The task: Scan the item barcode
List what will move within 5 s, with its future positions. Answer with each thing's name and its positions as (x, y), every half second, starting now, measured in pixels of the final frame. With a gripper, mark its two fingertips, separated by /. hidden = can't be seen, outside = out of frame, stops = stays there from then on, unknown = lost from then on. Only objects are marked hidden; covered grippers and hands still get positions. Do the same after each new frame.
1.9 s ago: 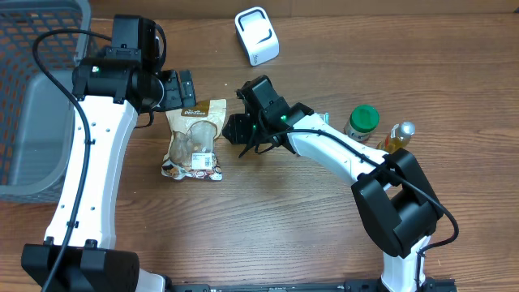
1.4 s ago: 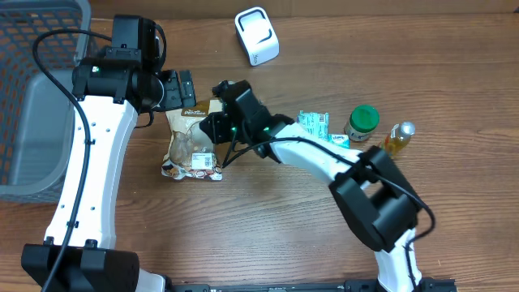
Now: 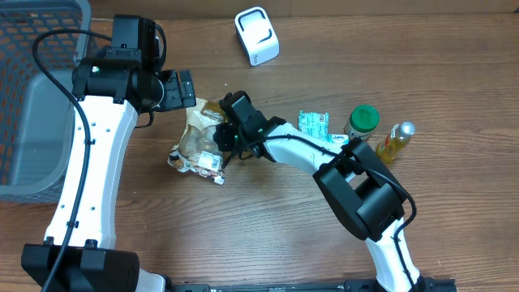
beige and clear snack pouch: (204, 142) (227, 143) (237, 143) stops
robot's right gripper: (221, 138)/(226, 137) (246, 141)/(250, 141) (261, 138)/(264, 138) (270, 175)/(273, 175) (253, 182)/(259, 182) (250, 185)/(259, 184) (256, 187)/(273, 185) (250, 162)/(279, 156) (251, 158)/(282, 151) (250, 154)/(282, 147) (247, 150)/(279, 143)

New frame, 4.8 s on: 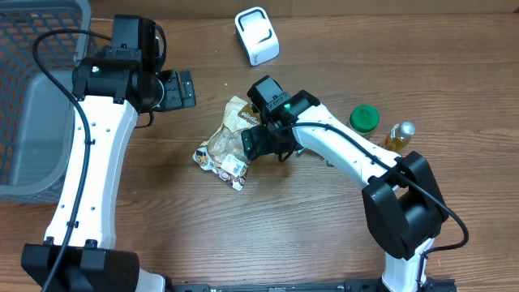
beige and clear snack pouch: (237, 143) (237, 143) (237, 143) (237, 143) (236, 142) (239, 147) (242, 154) (244, 160) (247, 165) (251, 168) (251, 168)
robot's left gripper: (144, 103)/(188, 94) (144, 103)/(188, 94) (144, 103)/(188, 94) (144, 99)/(188, 90) (152, 105)/(195, 96) (165, 140)/(205, 131) (172, 138)/(201, 130) (199, 145)/(200, 145) (217, 146)/(220, 145) (218, 152)/(218, 152) (217, 157)/(219, 156)
robot's right gripper: (249, 153)/(281, 145) (246, 149)/(278, 142) (243, 145)/(275, 137) (238, 140)/(270, 132) (231, 117)/(250, 110) (249, 132)/(260, 129) (256, 167)/(270, 166) (246, 171)/(270, 171) (242, 171)/(272, 170) (241, 166)/(276, 162) (239, 162)/(274, 158)

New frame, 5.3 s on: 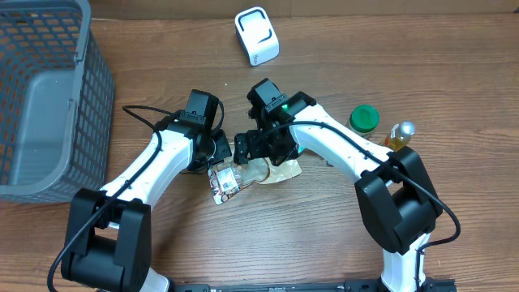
beige and clear snack pouch: (251, 168) (251, 167) (251, 166) (251, 166) (251, 165) (252, 167) (253, 172) (252, 171) (244, 169) (241, 168) (239, 168)
robot's left gripper: (218, 157)/(218, 157) (219, 159)/(219, 159) (220, 158)/(220, 158) (220, 158)/(220, 158) (220, 158)/(220, 158) (221, 158)/(222, 158) (213, 155)/(213, 155) (216, 173)/(216, 173) (216, 172)/(217, 172) (217, 172)/(217, 172) (205, 140)/(207, 140)
robot's right gripper: (239, 161)/(273, 157) (242, 156)/(277, 152) (245, 152)/(280, 148) (247, 150)/(282, 146) (249, 149)/(285, 144) (247, 143)/(282, 139) (251, 144)/(286, 141) (249, 151)/(283, 149) (235, 158)/(257, 158) (240, 158)/(250, 158) (243, 160)/(245, 160)

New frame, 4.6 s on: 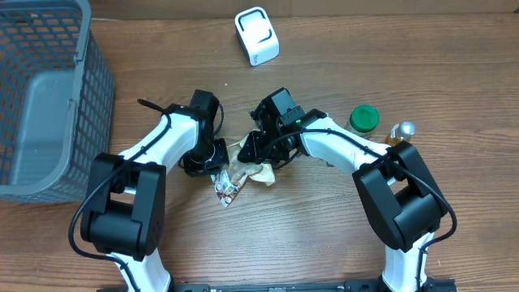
robot's left gripper: (216, 172)/(217, 172) (191, 134)/(202, 130) (152, 136)/(188, 122) stops

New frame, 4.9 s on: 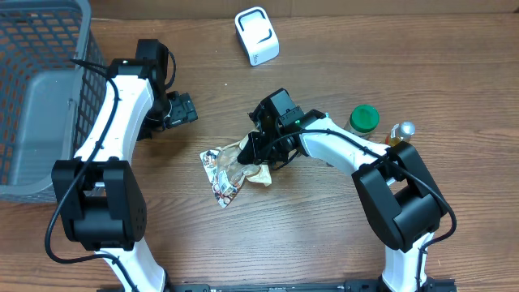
beige and clear snack pouch: (234, 168) (245, 123) (255, 78) (250, 36) (252, 34) (247, 19) (252, 21) (255, 20) (256, 40) (261, 75) (266, 110)
robot's right gripper: (243, 160)/(245, 160) (248, 139)/(250, 138) (270, 67)/(273, 66) (269, 40)/(272, 38) (257, 31)/(258, 28) (250, 19)/(252, 17) (255, 15)/(256, 13) (256, 27)/(258, 25) (257, 26)/(259, 24) (277, 40)/(279, 39) (277, 112)/(279, 112)

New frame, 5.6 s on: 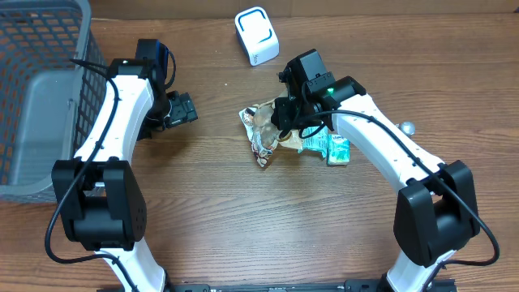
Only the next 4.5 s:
beige and clear snack pouch: (269, 132) (274, 140) (267, 144) stops
robot's left gripper: (152, 134)/(188, 120) (152, 134)/(188, 120) (152, 134)/(188, 120) (152, 134)/(188, 120) (152, 134)/(188, 120) (152, 134)/(188, 120) (152, 134)/(188, 120) (143, 118)/(183, 101) (137, 125)/(178, 108) (146, 193)/(185, 177)
robot's right gripper: (277, 120)/(280, 120) (281, 128)/(285, 128) (276, 126)/(312, 124) stops

